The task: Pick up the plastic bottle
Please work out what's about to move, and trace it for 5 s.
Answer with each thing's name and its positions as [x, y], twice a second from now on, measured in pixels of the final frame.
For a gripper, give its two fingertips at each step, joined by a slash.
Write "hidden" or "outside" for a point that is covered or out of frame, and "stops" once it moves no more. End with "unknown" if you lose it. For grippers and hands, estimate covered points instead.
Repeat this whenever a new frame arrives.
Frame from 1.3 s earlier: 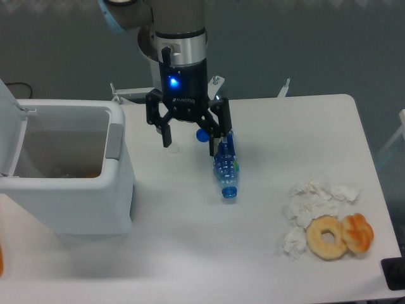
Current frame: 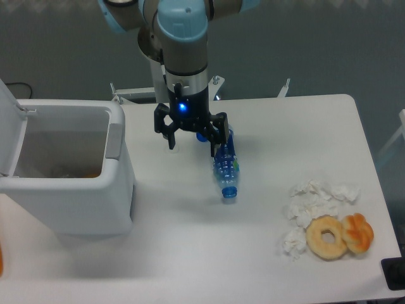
gripper: [213, 156]/[175, 149] [217, 156]/[180, 151] [225, 155]/[190, 155] [234, 161]/[200, 161] [246, 173]/[213, 174] [249, 178]/[217, 176] [247, 180]/[215, 177] [247, 182]/[215, 179] [246, 183]/[216, 181] stops

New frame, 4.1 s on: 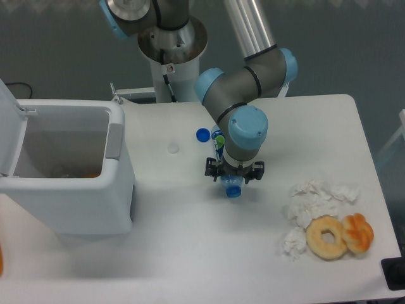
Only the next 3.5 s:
blue plastic bottle: [227, 160] [228, 160] [230, 160] [233, 161] [236, 167] [235, 172] [231, 178] [221, 184]
gripper: [246, 183]/[216, 181] [244, 184]/[218, 181] [243, 184]/[219, 181] [247, 186]/[223, 184] [253, 194]/[226, 191] [248, 195]/[224, 192] [244, 200]/[216, 196] [229, 208]/[201, 199]

